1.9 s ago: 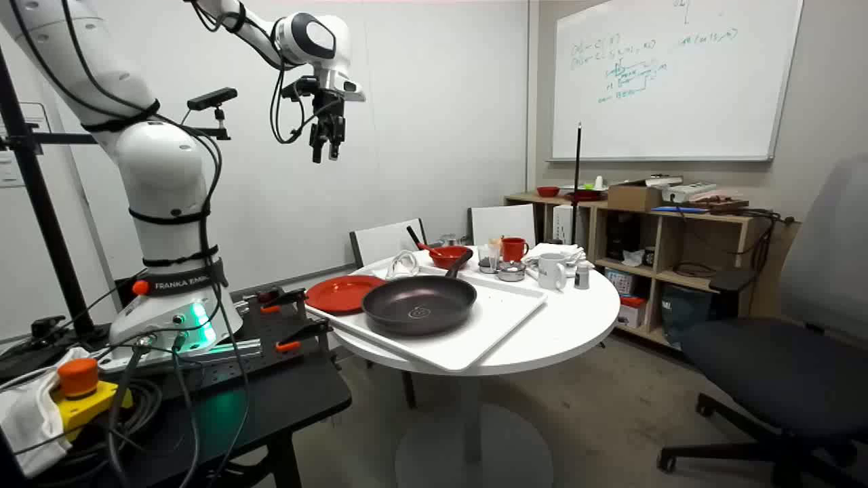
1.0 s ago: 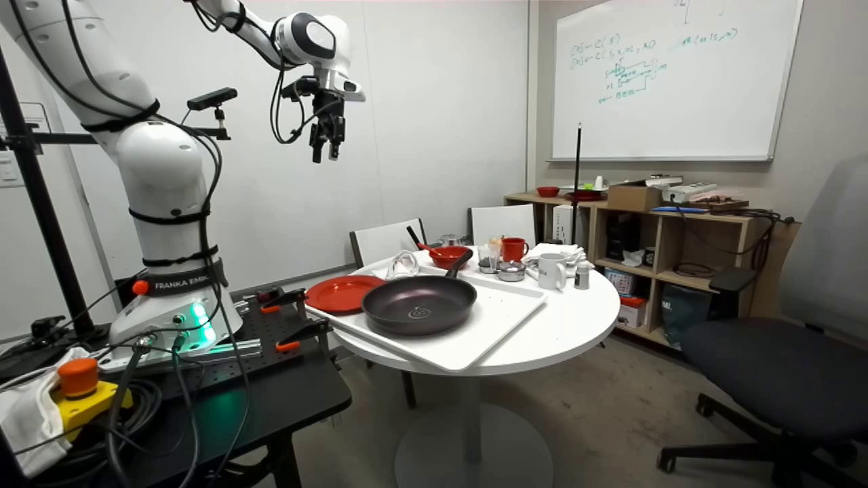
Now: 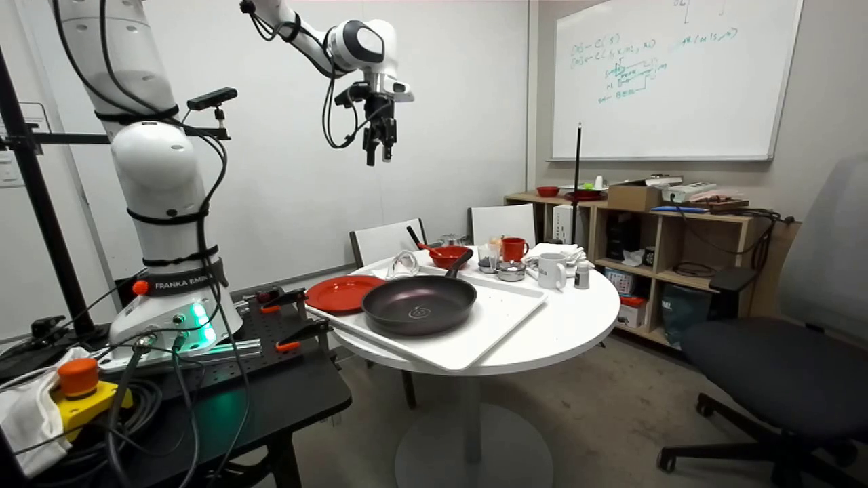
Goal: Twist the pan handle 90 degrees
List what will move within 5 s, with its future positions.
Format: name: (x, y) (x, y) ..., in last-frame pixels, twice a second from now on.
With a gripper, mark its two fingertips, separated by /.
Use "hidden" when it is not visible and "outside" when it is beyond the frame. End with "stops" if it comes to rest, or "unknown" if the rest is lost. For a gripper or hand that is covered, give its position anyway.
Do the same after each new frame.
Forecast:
gripper: (387, 162)/(372, 167) (429, 171)/(412, 175) (461, 192)/(440, 197) (467, 200)/(445, 204) (473, 211)/(451, 212) (472, 231)/(450, 230) (467, 238)/(445, 236) (467, 251)/(445, 249) (471, 254)/(449, 252) (471, 260)/(449, 257) (465, 264)/(453, 263)

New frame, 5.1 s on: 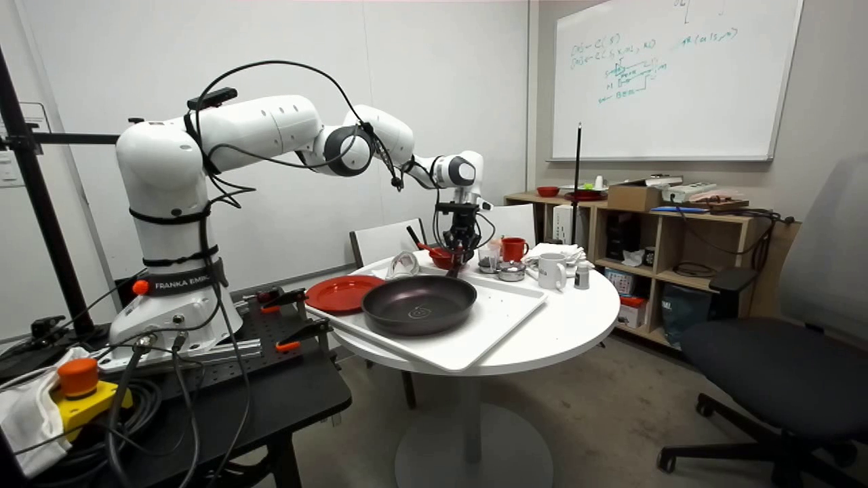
gripper: (463, 264)/(455, 263) (463, 264)/(456, 263) (473, 260)/(466, 259) (493, 250)/(486, 249) (490, 246)/(471, 242) (477, 247)/(454, 242) (474, 258)/(451, 253) (478, 259)/(455, 254) (479, 261)/(457, 257) (472, 264)/(462, 263) (471, 264)/(465, 263)

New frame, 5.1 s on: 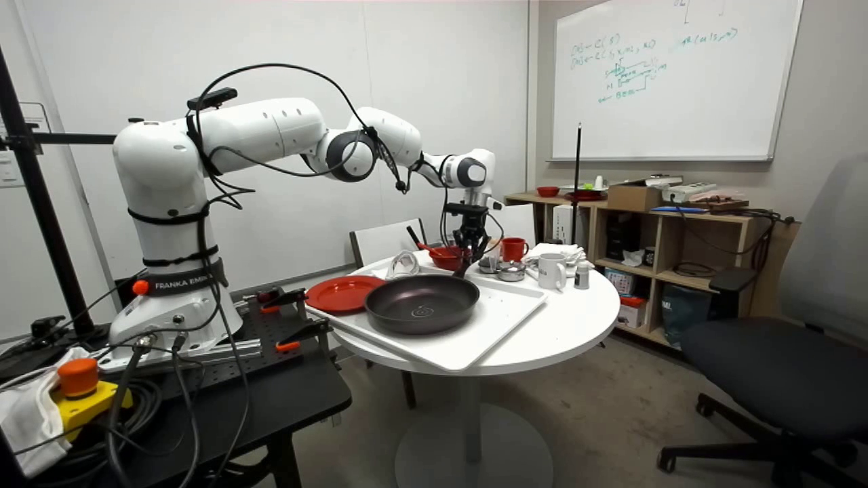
dark frying pan: (425, 298) (428, 298) (437, 298) (447, 297) (452, 296) (462, 297) (473, 299) (473, 299) (458, 304) (444, 308) (442, 308)
gripper: (471, 264)/(465, 263) (479, 264)/(472, 263) (497, 262)/(490, 260) (512, 261)/(506, 259) (523, 264)/(518, 261) (538, 272)/(533, 269) (554, 285)/(551, 281) (557, 286)/(554, 282) (543, 289)/(540, 284) (513, 290)/(508, 281) (463, 253)/(453, 241)

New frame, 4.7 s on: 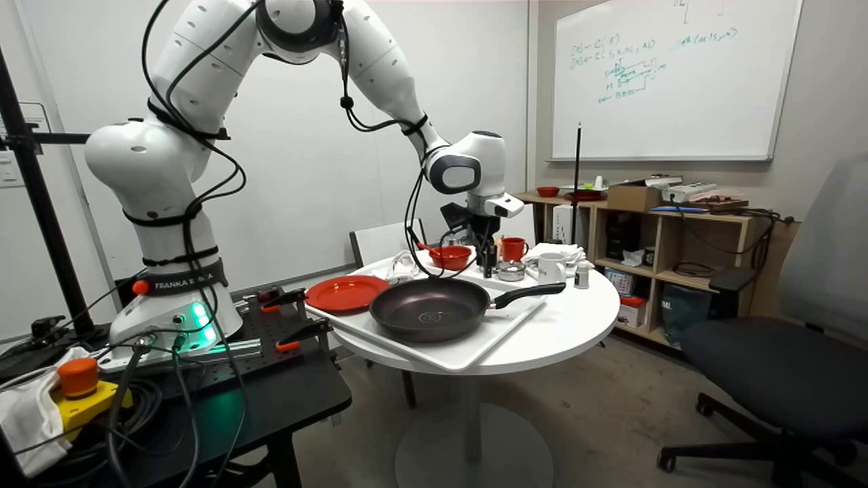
gripper: (487, 277)/(480, 265) (449, 235)/(440, 223) (450, 214)/(447, 199) (467, 218)/(468, 202) (472, 219)/(474, 202) (482, 221)/(485, 205) (506, 233)/(512, 219) (529, 251)/(538, 238) (542, 268)/(554, 256) (544, 284)/(554, 273) (546, 289)/(549, 280)

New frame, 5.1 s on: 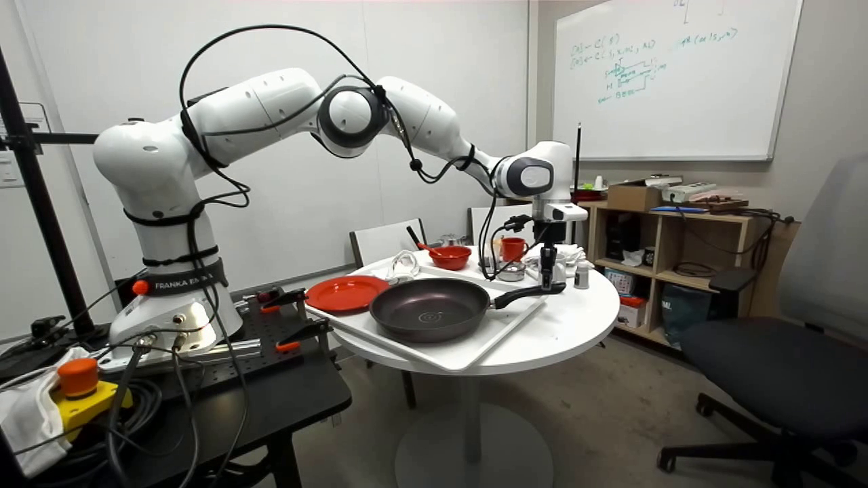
gripper: (547, 289)/(548, 281) (551, 291)/(547, 283) (552, 296)/(547, 288) (552, 300)/(549, 296) (552, 300)/(550, 297) (559, 304)/(558, 300) (567, 313)/(566, 308) (565, 323)/(566, 317) (557, 328)/(560, 321) (535, 334)/(541, 326) (519, 340)/(527, 332)

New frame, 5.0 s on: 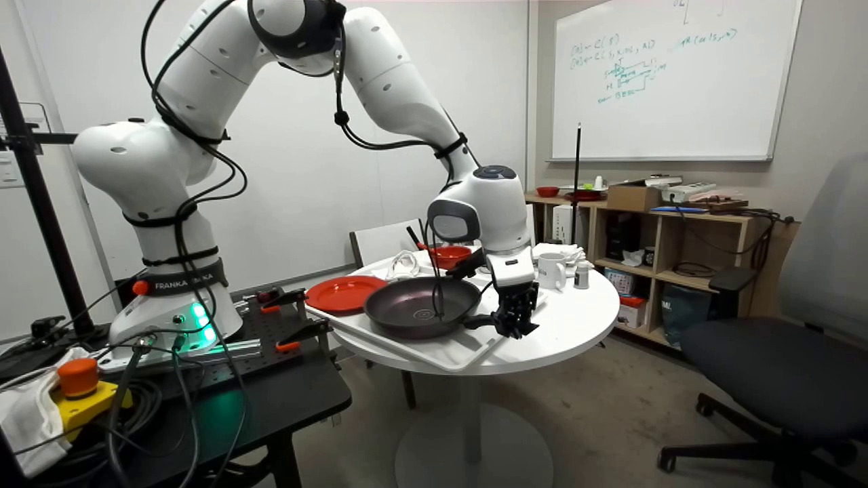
dark frying pan: (435, 309) (436, 309) (437, 309) (437, 309) (437, 309) (438, 309) (441, 310) (444, 310) (448, 310) (454, 306) (468, 304)
gripper: (519, 340)/(527, 332) (511, 346)/(521, 338) (511, 346)/(520, 337) (511, 346)/(520, 337) (510, 349)/(519, 340) (510, 351)/(521, 342) (512, 354)/(523, 345) (515, 353)/(527, 345) (520, 349)/(532, 341) (525, 345)/(537, 338) (533, 343)/(546, 337)

